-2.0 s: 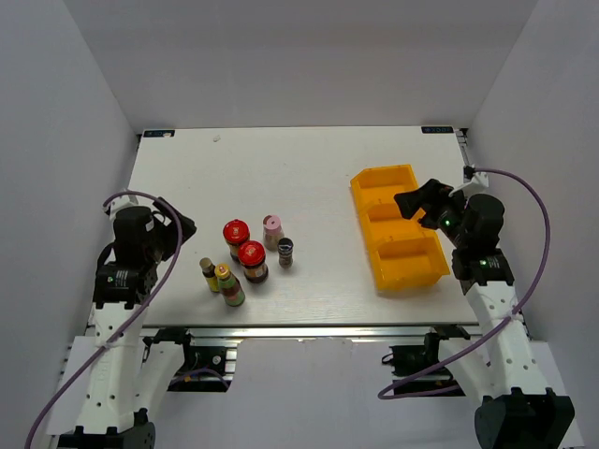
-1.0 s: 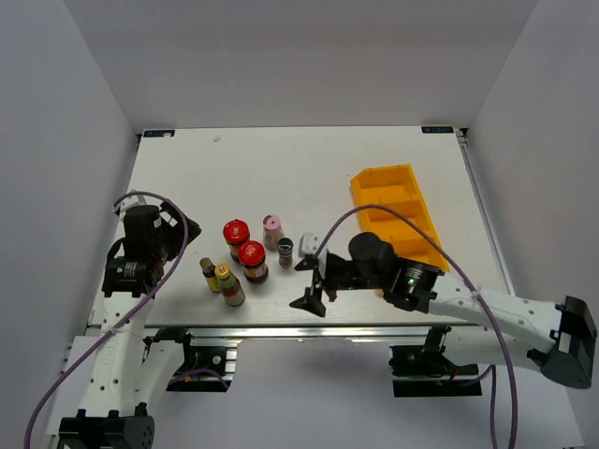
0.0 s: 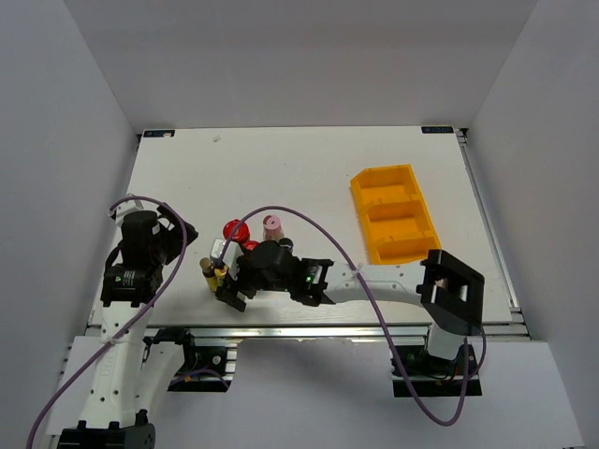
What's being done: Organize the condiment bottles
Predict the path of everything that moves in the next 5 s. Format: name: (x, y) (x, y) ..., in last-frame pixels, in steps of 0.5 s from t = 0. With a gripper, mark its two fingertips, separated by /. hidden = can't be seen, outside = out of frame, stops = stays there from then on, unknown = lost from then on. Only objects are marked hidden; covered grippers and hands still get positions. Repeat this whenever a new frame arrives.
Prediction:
green-label sauce bottle with yellow cap: (229, 285) (229, 288) (242, 299) (297, 252) (373, 199) (398, 177) stops
robot's left gripper: (165, 248)/(190, 227) (162, 248)/(187, 227) (162, 249)/(188, 228) (164, 251)/(189, 230) (170, 252)/(195, 231) (165, 258)/(192, 238) (166, 262)/(193, 243) (171, 262)/(198, 244) (172, 266)/(199, 247) (176, 269)/(203, 251) (184, 267)/(211, 252)
robot's right gripper: (215, 297)/(224, 267) (212, 284)/(217, 270) (228, 297)/(231, 283) (277, 254)/(285, 241) (370, 178)/(383, 174) (399, 147)/(411, 146) (395, 152)/(407, 151) (394, 160)/(406, 158) (394, 160)/(408, 157) (392, 150)/(421, 144) (424, 136)/(457, 142)

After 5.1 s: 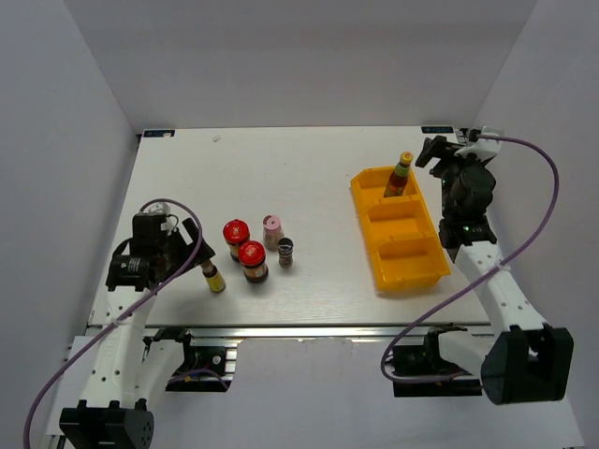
small yellow-label bottle: (212, 276) (212, 276) (212, 276) (210, 276) (211, 277) (214, 276) (217, 274) (223, 265) (232, 265) (235, 267) (237, 267)
robot's left gripper: (185, 267)/(212, 252) (191, 270)/(216, 258) (201, 270)/(221, 260) (191, 272)/(212, 262) (204, 270)/(221, 265) (201, 270)/(213, 267) (207, 263)/(219, 259) (211, 258)/(223, 255) (216, 258)/(227, 257) stops
robot's right gripper: (428, 138)/(461, 145) (441, 151)/(473, 163) (447, 158)/(478, 172) (446, 160)/(476, 174) (448, 160)/(479, 175) (450, 160)/(481, 176) (420, 163)/(453, 167) (339, 230)/(346, 199) (274, 264)/(268, 232) (228, 276)/(225, 250) (221, 277)/(220, 262)

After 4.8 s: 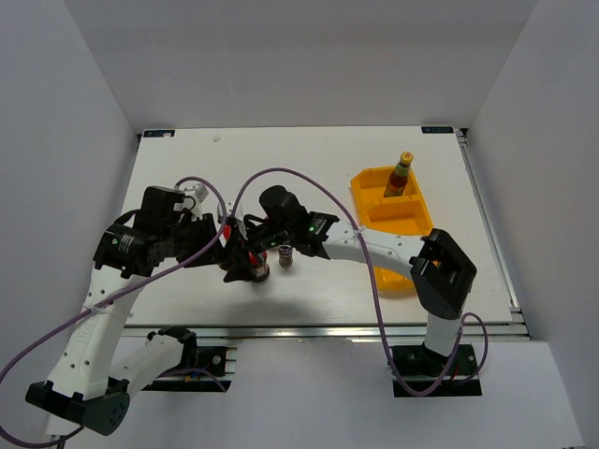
small yellow-label bottle: (235, 267) (240, 267) (245, 267) (285, 225) (338, 179) (368, 172) (373, 172) (376, 176) (376, 178) (376, 182) (375, 185)
robot's left gripper: (218, 259)/(229, 258) (218, 258)/(229, 257) (218, 244)/(244, 243) (208, 233)/(238, 229) (202, 234)/(233, 228) (203, 237)/(234, 230) (201, 237)/(232, 229) (197, 237)/(228, 228) stops
robot's right gripper: (223, 280)/(221, 257) (221, 277)/(219, 263) (228, 271)/(228, 257) (258, 234)/(263, 222) (337, 167)/(349, 163) (362, 163)/(375, 162) (368, 162)/(381, 162) (372, 166)/(384, 166) (373, 170)/(386, 171) (369, 169)/(387, 171) (369, 160)/(390, 161)

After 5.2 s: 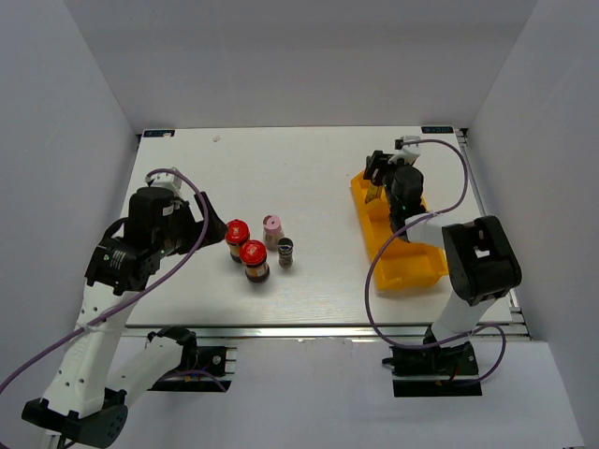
pink-capped shaker: (272, 232) (272, 232) (272, 232) (272, 232) (272, 230) (301, 207) (396, 207) (409, 217) stops
robot's left gripper: (194, 236)/(226, 227) (198, 241)/(228, 230) (201, 238)/(230, 225) (201, 238)/(229, 225) (203, 236)/(231, 223) (205, 237)/(233, 225) stops
robot's right gripper: (369, 156)/(391, 157) (353, 148)/(381, 140) (290, 236)/(306, 215) (269, 236)/(289, 218) (268, 232)/(278, 223) (293, 209)/(308, 201) (395, 202)/(412, 203) (405, 211)/(422, 215) (399, 195)/(429, 201) (300, 247)/(321, 226) (277, 254)/(291, 235)

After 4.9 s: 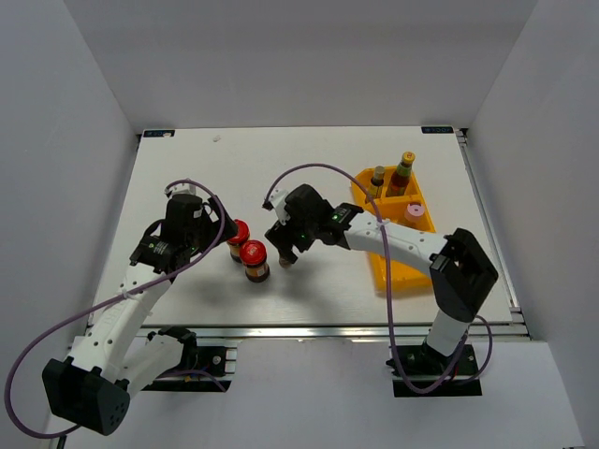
black-capped spice shaker: (285, 253) (285, 253) (346, 217) (382, 211) (388, 222) (388, 224) (388, 224) (388, 224) (388, 224) hidden hidden
red-lidded sauce jar: (255, 261) (255, 261) (255, 261) (255, 261) (255, 261) (255, 261) (255, 261) (255, 261) (255, 262) (295, 245) (370, 239)
robot's left gripper: (208, 239)/(235, 226) (208, 239)/(235, 226) (208, 240)/(235, 227) (208, 241)/(235, 228) (207, 241)/(235, 228) (207, 241)/(234, 228) (202, 243)/(229, 229) (192, 246)/(219, 229) (187, 249)/(214, 231) (187, 248)/(214, 229) (194, 240)/(220, 223)
robot's right gripper: (281, 255)/(297, 233) (279, 256)/(287, 244) (329, 205)/(343, 199) (381, 204)/(396, 203) (382, 219)/(396, 219) (367, 210)/(396, 209) (279, 257)/(295, 234) (242, 261)/(261, 238) (243, 266)/(259, 247) (274, 260)/(292, 243) (387, 218)/(415, 218)

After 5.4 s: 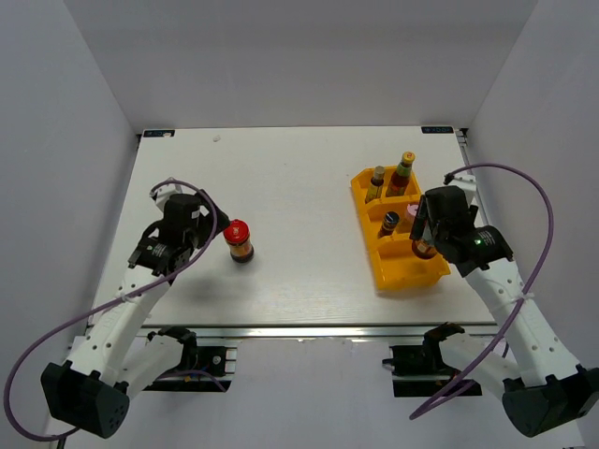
red-lidded sauce jar: (429, 239) (428, 251) (423, 254) stops
red-lidded sauce jar: (239, 240) (239, 240) (239, 240) (239, 240) (239, 240) (233, 242) (231, 242) (265, 252) (352, 247) (394, 249) (403, 252)
robot's left gripper: (199, 234)/(224, 216) (202, 232)/(227, 214) (203, 232)/(228, 215) (202, 234)/(227, 216) (182, 244)/(207, 222) (170, 247)/(194, 223) (170, 247)/(194, 223) (172, 245)/(196, 221) (190, 238)/(214, 217) (196, 233)/(221, 213) (196, 233)/(221, 213)
robot's right gripper: (420, 228)/(448, 234) (419, 241)/(445, 249) (415, 240)/(442, 250) (416, 213)/(449, 222) (277, 241)/(301, 221) (222, 247)/(242, 225) (219, 245)/(237, 227) (246, 254)/(264, 237) (352, 226)/(378, 221) (389, 241)/(416, 243) (396, 242)/(422, 245)

